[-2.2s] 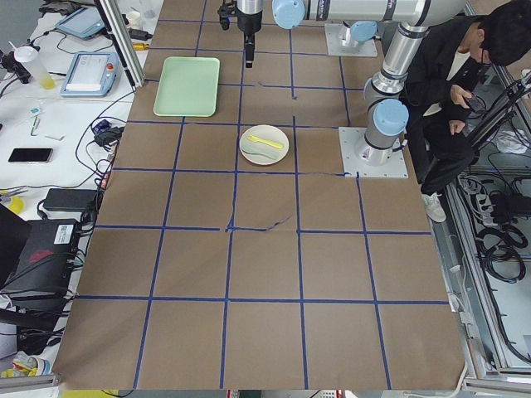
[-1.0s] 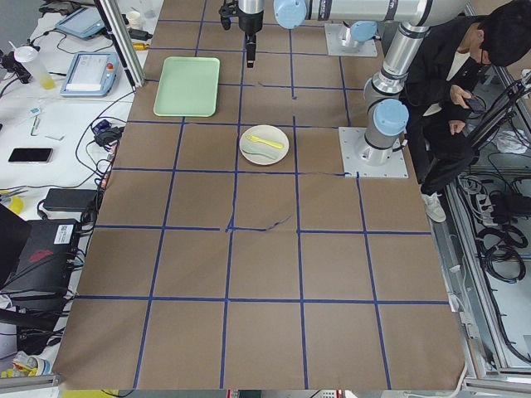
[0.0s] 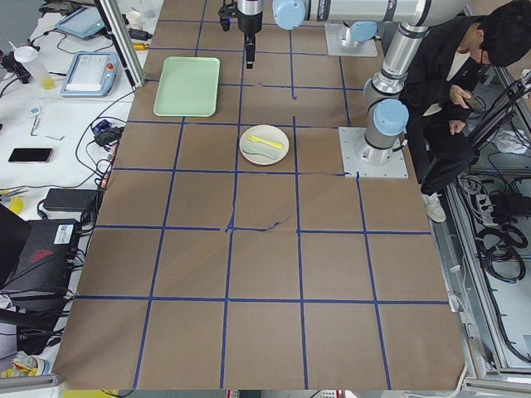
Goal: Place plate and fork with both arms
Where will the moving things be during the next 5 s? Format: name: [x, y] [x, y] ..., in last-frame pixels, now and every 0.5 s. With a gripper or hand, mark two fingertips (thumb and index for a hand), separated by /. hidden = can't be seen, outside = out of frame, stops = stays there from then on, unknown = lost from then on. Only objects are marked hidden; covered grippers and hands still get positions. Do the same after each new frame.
white round plate: [264, 145] [264, 145] [264, 145] [264, 145] [264, 145] [264, 145] [264, 145] [262, 144] [248, 134] [225, 115] [201, 96]
yellow plastic fork: [265, 142] [265, 142] [265, 142] [265, 142] [265, 142] [265, 142] [265, 142] [263, 140] [251, 131] hidden hidden
hand on the left: [463, 126]/[453, 134] [463, 126]/[453, 134] [463, 126]/[453, 134] [463, 126]/[453, 134] [463, 126]/[453, 134] [463, 126]/[453, 134] [472, 109]/[468, 118] [483, 89]/[485, 101] [491, 83]/[496, 97] [496, 89]/[499, 103] [501, 95]/[502, 109]
robot's left gripper: [249, 68]/[248, 52] [250, 69]/[249, 52] [250, 77]/[249, 61] [252, 128]/[251, 110] [260, 165]/[260, 148] [262, 172]/[262, 158] [264, 170]/[263, 161] [263, 165]/[263, 164] [249, 151]/[249, 150] [227, 125]/[227, 124] [203, 103]/[202, 102]

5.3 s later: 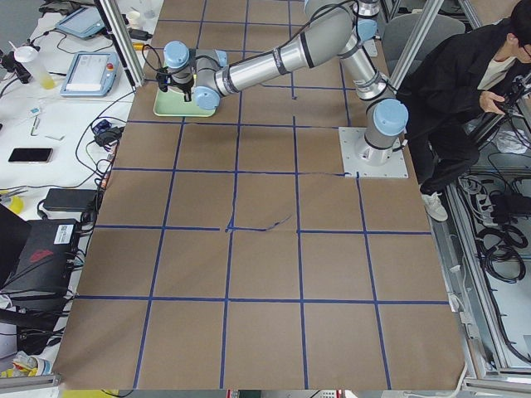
robot's left gripper: [189, 95]/[189, 94] [185, 98]/[185, 97] [186, 98]/[186, 97] [192, 100]/[192, 85] [219, 87]/[218, 70] [243, 77]/[241, 60] stops
robot's right gripper: outside outside outside outside outside outside outside [230, 19]/[230, 8] [198, 57]/[202, 45] [188, 76]/[193, 65] [190, 82]/[194, 73]

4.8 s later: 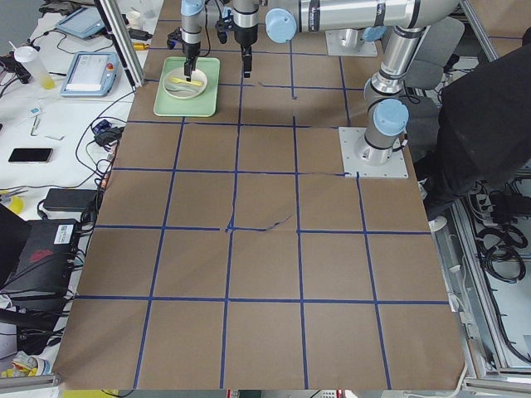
yellow plastic fork: [186, 81] [186, 81] [186, 81] [186, 76] [186, 69] [186, 62] [189, 66] stops
hand on the left: outside outside [433, 127]/[429, 131] [437, 122]/[432, 127] [441, 116]/[436, 121] [446, 110]/[440, 116] [459, 109]/[454, 115] [466, 107]/[461, 114] [470, 106]/[465, 112] [462, 102]/[458, 109] [455, 99]/[453, 107]
robot's right gripper: [189, 80]/[193, 70] [192, 83]/[195, 76] [192, 85]/[195, 79] [193, 83]/[194, 81] [193, 73]/[194, 70] [194, 64]/[194, 61] [198, 69]/[199, 63] [200, 47]/[201, 36] [233, 10]/outside [256, 0]/outside outside

